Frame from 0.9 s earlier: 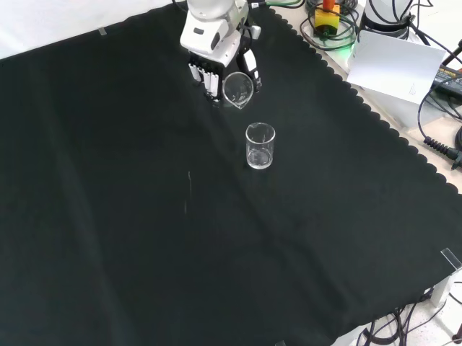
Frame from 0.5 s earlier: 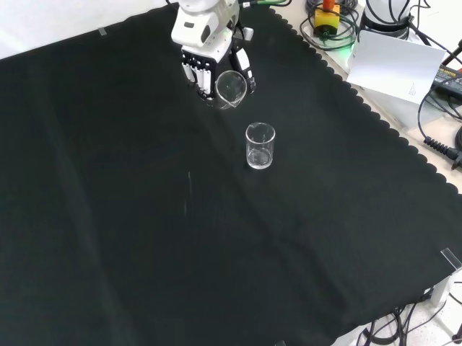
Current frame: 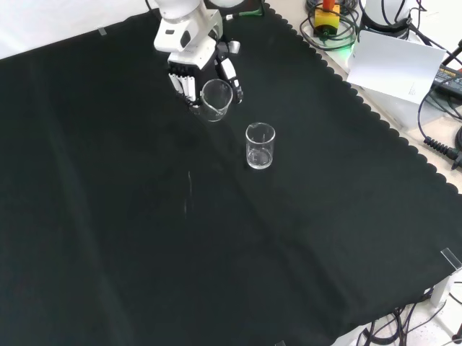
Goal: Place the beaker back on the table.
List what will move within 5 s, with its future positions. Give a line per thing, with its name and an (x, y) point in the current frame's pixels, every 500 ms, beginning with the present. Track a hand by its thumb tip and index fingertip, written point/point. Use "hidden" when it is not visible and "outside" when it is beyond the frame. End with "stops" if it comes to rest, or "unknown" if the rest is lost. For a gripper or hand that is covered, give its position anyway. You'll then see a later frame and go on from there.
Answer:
clear glass beaker: (214, 100) (203, 118) (192, 133) (187, 139) (182, 140) (181, 144) (181, 150) (179, 150) stops
five-fingered robot hand: (239, 101)/(197, 110) (227, 119)/(185, 127) (216, 135)/(175, 142) (211, 140)/(169, 148) (205, 141)/(163, 148) (204, 146)/(163, 152) (204, 153)/(163, 159) (201, 151)/(161, 158) (198, 148)/(159, 155) (196, 147)/(158, 156) (199, 144)/(156, 157)

